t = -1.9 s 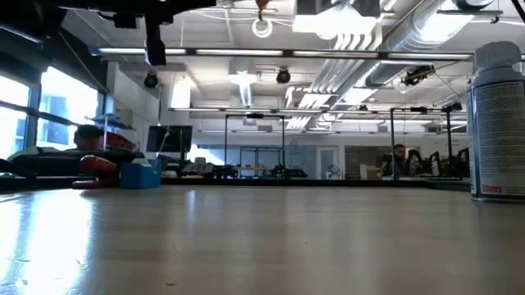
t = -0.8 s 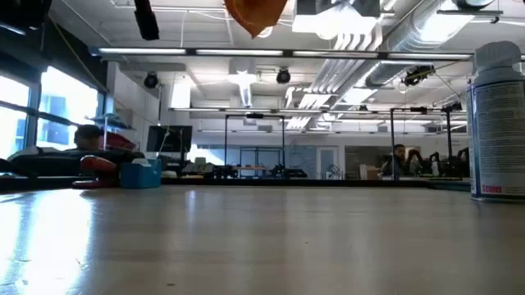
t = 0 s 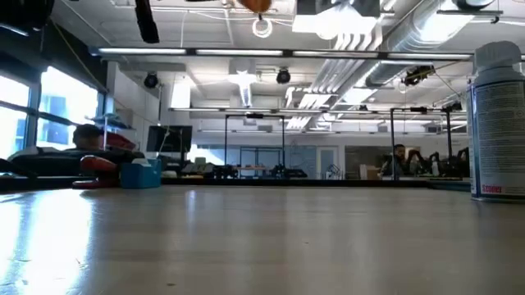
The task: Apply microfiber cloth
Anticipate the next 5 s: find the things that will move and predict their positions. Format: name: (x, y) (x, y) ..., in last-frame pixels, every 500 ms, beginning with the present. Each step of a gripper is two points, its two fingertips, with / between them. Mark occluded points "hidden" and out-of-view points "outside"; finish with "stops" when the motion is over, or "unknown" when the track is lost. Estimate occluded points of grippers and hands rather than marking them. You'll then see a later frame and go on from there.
orange microfiber cloth: (256, 2) (260, 4) (245, 7) (225, 10) (286, 26) (289, 92) (253, 116) (251, 128) (259, 141) (267, 154) (244, 160)
black smartphone: (199, 0) (207, 1) (208, 4) (208, 3) hidden (123, 0) (109, 2) (96, 36) (84, 78) (72, 120) (34, 152)
left gripper: outside outside outside outside outside outside outside outside outside (108, 120)/(113, 112) (62, 157)/(69, 150)
right gripper: outside outside outside outside outside (304, 29)/(300, 24) (262, 54)/(260, 47) (257, 77)/(255, 70) (265, 97)/(263, 90) (272, 117)/(271, 111) (253, 133)/(250, 125)

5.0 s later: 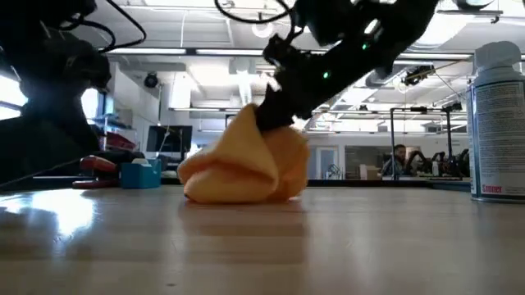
black smartphone: (34, 152) (32, 151) (30, 146) (31, 134) (30, 149) (28, 164) (36, 193) stops
air duster spray can: (500, 125) (500, 125) (500, 125) (500, 125) (500, 125) (500, 125) (500, 125) (500, 125) (500, 125) (500, 125) (488, 126)
left gripper: (62, 157)/(69, 150) (58, 160)/(65, 152) (54, 158)/(62, 150) (54, 145)/(62, 138) (62, 158)/(71, 151) (71, 170)/(79, 165) (64, 112)/(77, 112) (107, 70)/(109, 60) (124, 60)/(122, 49) (129, 45)/(129, 37) (130, 40)/(129, 33)
right gripper: (253, 133)/(250, 125) (246, 128)/(244, 121) (249, 126)/(247, 120) (278, 131)/(275, 126) (258, 128)/(254, 122) (238, 124)/(232, 119) (258, 79)/(252, 74) (307, 52)/(304, 25) outside outside outside

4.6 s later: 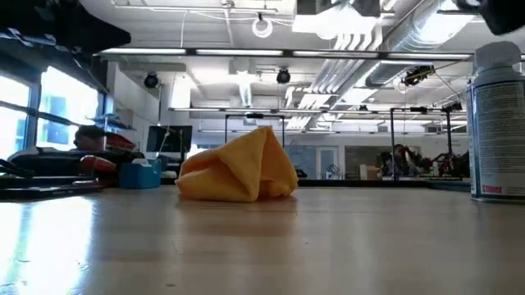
air duster spray can: (500, 125) (485, 126) (469, 128) (455, 130) (450, 131) (439, 131) (425, 131) (414, 132) (406, 134) stops
left gripper: (130, 41)/(130, 34) (129, 40)/(129, 33) (129, 38)/(127, 31) (128, 45)/(126, 37) (126, 51)/(124, 43) (123, 55)/(121, 47) (122, 54)/(119, 47) (125, 54)/(122, 47) (129, 60)/(127, 53) (127, 61)/(126, 54) (124, 61)/(121, 55)
right gripper: outside outside outside (443, 129)/(440, 122) (421, 85)/(428, 83) (413, 43)/(422, 40) (427, 23)/(431, 16) (431, 42)/(431, 47) (422, 84)/(416, 94) (418, 112)/(413, 109) (409, 111)/(408, 115)

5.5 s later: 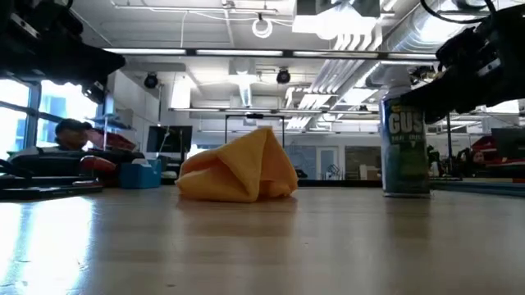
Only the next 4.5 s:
left gripper: (126, 64)/(124, 57) (129, 65)/(126, 57) (123, 61)/(121, 55) (122, 63)/(120, 55) (116, 60)/(115, 53) stops
right gripper: (394, 101)/(396, 107) (414, 70)/(419, 65) (428, 57)/(432, 54) stops

